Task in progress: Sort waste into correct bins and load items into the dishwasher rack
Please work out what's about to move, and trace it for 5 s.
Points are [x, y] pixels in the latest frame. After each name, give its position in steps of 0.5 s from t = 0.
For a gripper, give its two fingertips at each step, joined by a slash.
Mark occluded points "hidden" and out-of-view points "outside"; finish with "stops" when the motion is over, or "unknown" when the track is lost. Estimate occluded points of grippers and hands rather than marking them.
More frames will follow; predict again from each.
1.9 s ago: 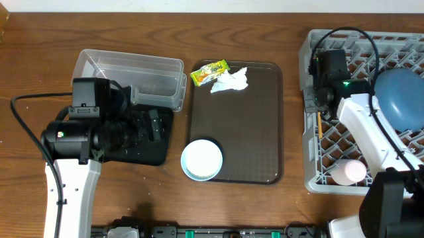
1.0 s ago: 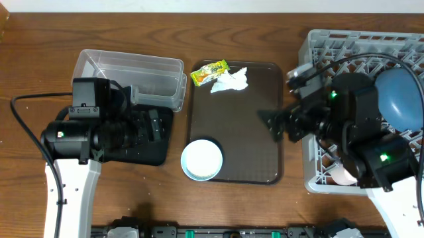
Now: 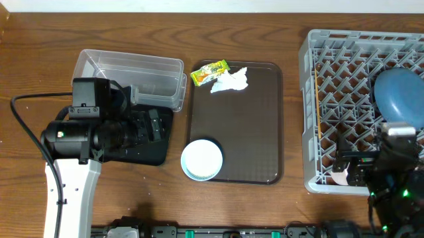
robot's right gripper: [338, 132]/[386, 130] [324, 132]/[365, 134] [318, 133]/[356, 134] [317, 134]/[355, 135] [317, 134]/[355, 135] [317, 134]/[355, 135] [337, 133]/[376, 141] [346, 134]/[384, 144] [298, 139]/[334, 133] stops

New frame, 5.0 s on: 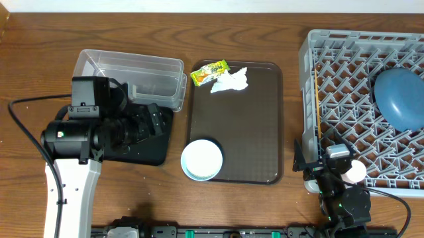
crumpled white napkin: [230, 81] [230, 81] [230, 81] [228, 82] [226, 84] [183, 59] [156, 76] [149, 80] stops
robot's left gripper: [143, 129]/[170, 118] [159, 116]/[187, 111] [199, 87]/[226, 93] [210, 83]/[229, 88] [218, 89]/[219, 89] [149, 65]/[156, 64] [179, 68]/[201, 72] [212, 76]/[226, 89] [214, 72]/[223, 81] [213, 77]/[213, 77] [200, 67]/[201, 67]

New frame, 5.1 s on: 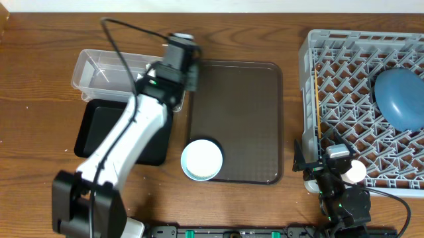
small light blue bowl: [201, 160] [201, 160] [201, 160] [201, 160] [201, 159] [198, 149] [174, 123] [151, 115] [139, 118] stops
white rice: [202, 159] [202, 159] [202, 159] [202, 159] [202, 158] [198, 148] [172, 128] [147, 129] [134, 138] stops
robot's left gripper: [180, 67]/[181, 67] [153, 78]/[173, 77] [178, 136]/[199, 138] [217, 161]/[232, 167] [223, 166]/[224, 166] [233, 159]/[233, 159] [184, 112]/[184, 112] [154, 108]/[154, 108] [132, 115]/[131, 115] stops

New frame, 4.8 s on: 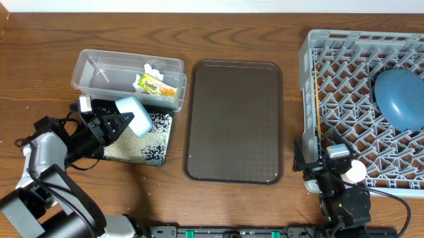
small light blue bowl: [134, 116] [140, 117] [173, 99] [228, 84] [288, 80] [316, 80] [325, 84] [323, 90] [320, 95] stops
robot's left gripper: [132, 114]/[132, 114] [137, 116]/[137, 116] [169, 109]/[169, 109] [245, 63]/[245, 64] [301, 84]/[302, 85] [325, 81]/[325, 81] [331, 85]/[331, 85] [333, 96]/[333, 96] [329, 88]/[340, 89] [282, 74]/[296, 69] [199, 79]/[226, 76]

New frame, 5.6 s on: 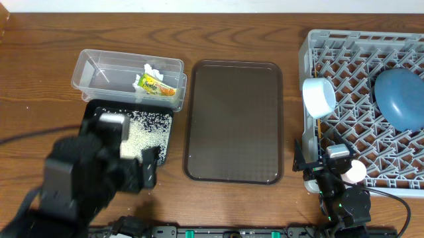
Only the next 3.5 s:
robot's left gripper: [118, 143]/[158, 149] [94, 124]/[139, 126] [108, 129]/[146, 129] [119, 131]/[153, 131] [121, 133]/[154, 133] stops

